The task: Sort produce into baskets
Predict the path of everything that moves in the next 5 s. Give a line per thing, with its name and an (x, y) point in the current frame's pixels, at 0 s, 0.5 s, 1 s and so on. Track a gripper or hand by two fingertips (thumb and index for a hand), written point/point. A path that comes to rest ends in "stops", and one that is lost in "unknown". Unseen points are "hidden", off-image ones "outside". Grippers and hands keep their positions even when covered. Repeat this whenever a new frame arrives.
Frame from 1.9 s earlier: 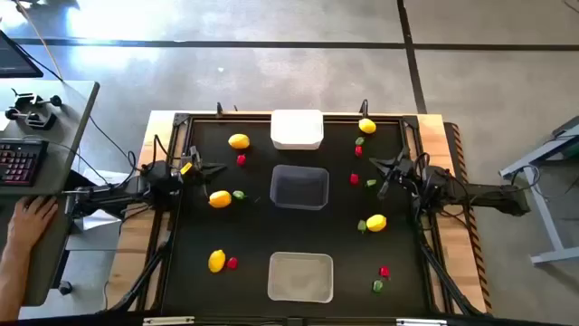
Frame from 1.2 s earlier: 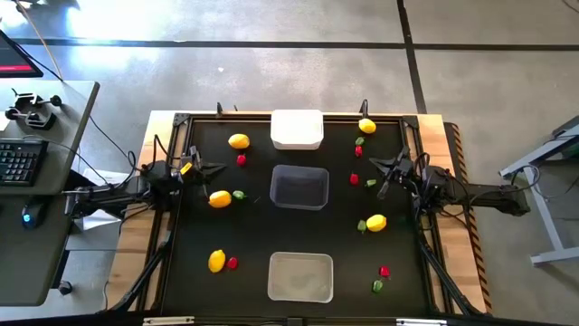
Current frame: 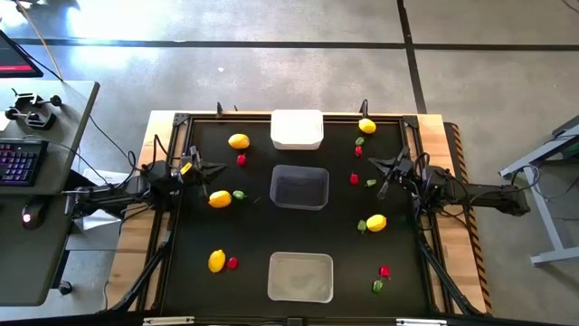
right gripper: (369, 158)/(369, 160) (369, 158)/(369, 160) (370, 155)/(370, 157) (372, 150)/(371, 153) (361, 153)/(359, 160) (354, 158)/(348, 169) (354, 165)/(346, 177) (356, 170)/(348, 179) (358, 175)/(351, 182) (344, 156)/(337, 163) (329, 137)/(324, 143)

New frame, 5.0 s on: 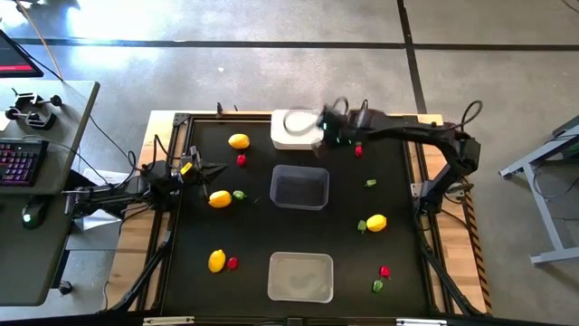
right gripper: (329, 137)/(324, 143) (307, 124)/(303, 131) (298, 121)/(294, 128) (298, 124)/(293, 131) (298, 127)/(293, 134) (298, 128)/(293, 138) (294, 129)/(288, 140) (281, 134)/(276, 144) (282, 139)/(279, 147) (299, 139)/(296, 145) (315, 139)/(314, 143)

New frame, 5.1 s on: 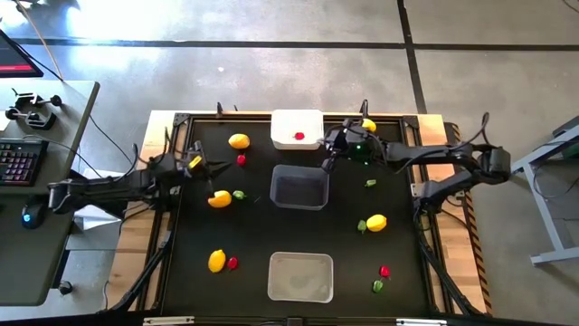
yellow lemon: (239, 141) (239, 141) (239, 141) (239, 141) (240, 141) (241, 140) (243, 140) (244, 136) (246, 142) (249, 151) (251, 156)
left gripper: (232, 162)/(232, 164) (244, 149)/(242, 154) (244, 134)/(235, 152) (246, 132)/(236, 153) (245, 133)/(237, 151) (243, 134)/(238, 149) (246, 133)/(241, 148) (246, 129)/(241, 144) (248, 135)/(245, 150) (249, 143)/(249, 159) (251, 148)/(253, 164)
hand on the left: outside outside outside (197, 324)/(195, 316) (195, 322)/(195, 309) (194, 319)/(196, 302) (194, 320)/(198, 303) (195, 322)/(195, 307) outside outside outside

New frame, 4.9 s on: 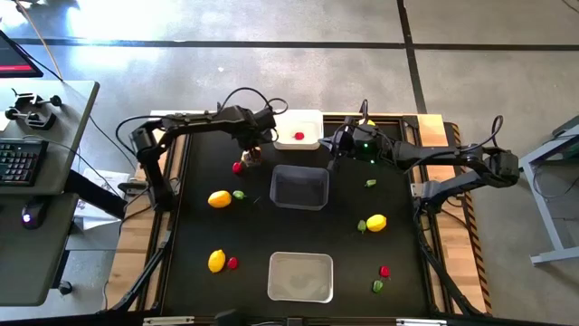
yellow lemon: (252, 156) (251, 155) (248, 154) (262, 158) (277, 163) (288, 178) (289, 180) stops
left gripper: (251, 149)/(252, 164) (251, 148)/(254, 163) (249, 147)/(252, 162) (264, 152)/(263, 166) (280, 157)/(273, 170) (292, 171)/(286, 185) (294, 174)/(288, 187) (298, 170)/(287, 191) (294, 168)/(284, 187) (281, 169)/(274, 188) (268, 173)/(265, 192)

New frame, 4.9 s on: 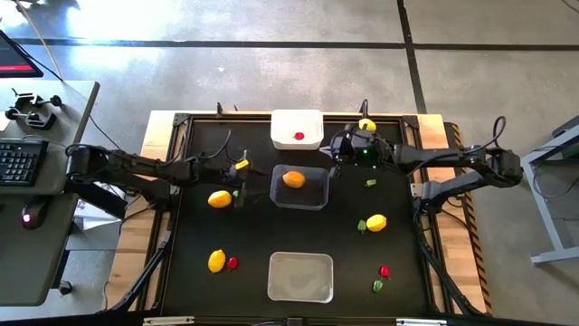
left gripper: (269, 174)/(265, 194) (265, 168)/(262, 183) (264, 160)/(261, 175) (261, 148)/(262, 160) (261, 151)/(262, 164) stops
right gripper: (318, 149)/(318, 150) (318, 155)/(318, 158) (318, 156)/(318, 158) (324, 139)/(324, 141) (331, 158)/(331, 165) (338, 177)/(337, 188) (347, 183)/(347, 196) (356, 179)/(358, 193) (367, 176)/(369, 189) (369, 179)/(371, 187) (356, 181)/(358, 188)

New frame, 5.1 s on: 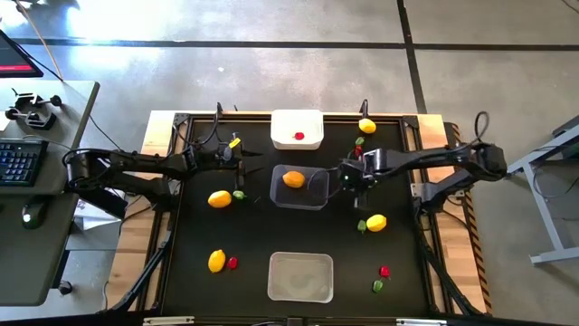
small green pepper: hidden (316, 233) (296, 258) (289, 258) (294, 275) (293, 274) (293, 273) (294, 269) (293, 262) (293, 256) (293, 252)
beige plastic basket: (300, 277) (300, 277) (300, 277) (300, 277) (302, 273) (300, 275) (299, 275) (300, 270) (299, 262) (299, 255) (299, 250)
right gripper: (354, 181)/(356, 188) (315, 229)/(318, 236) (295, 254)/(299, 262) (288, 254)/(292, 262) (288, 251)/(297, 266) (294, 249)/(300, 262) (298, 248)/(302, 260) (298, 248)/(301, 259) (298, 242)/(301, 252) (298, 236)/(301, 246) (298, 230)/(301, 240)

